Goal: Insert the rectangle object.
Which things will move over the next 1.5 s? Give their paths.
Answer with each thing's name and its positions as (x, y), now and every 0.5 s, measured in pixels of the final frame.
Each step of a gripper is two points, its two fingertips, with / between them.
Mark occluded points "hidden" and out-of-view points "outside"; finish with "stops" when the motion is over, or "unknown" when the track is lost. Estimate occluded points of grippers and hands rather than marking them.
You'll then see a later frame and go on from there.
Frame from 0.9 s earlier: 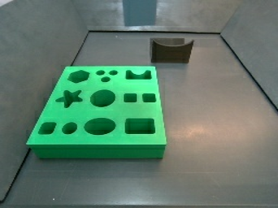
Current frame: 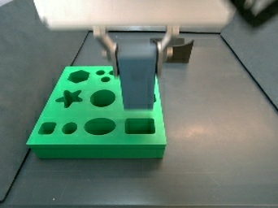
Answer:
blue rectangular block: (137, 77) (138, 100) (144, 105) (135, 115)
robot gripper: (116, 75)/(159, 75) (118, 99)/(157, 100) (124, 104)/(165, 105) (116, 114)/(154, 112)

